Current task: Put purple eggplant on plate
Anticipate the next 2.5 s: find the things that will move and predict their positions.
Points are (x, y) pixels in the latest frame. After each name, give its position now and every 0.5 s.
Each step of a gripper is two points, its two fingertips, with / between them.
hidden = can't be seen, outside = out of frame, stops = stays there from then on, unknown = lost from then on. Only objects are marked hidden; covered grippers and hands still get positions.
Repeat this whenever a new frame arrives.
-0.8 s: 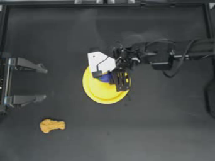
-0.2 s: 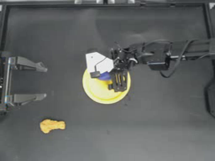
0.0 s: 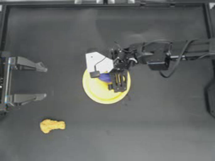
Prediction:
right gripper: (103, 68)/(108, 87) (104, 63)/(107, 82) (117, 63)/(120, 84) (130, 64)/(131, 87) (139, 69)/(139, 92) (145, 72)/(145, 95)

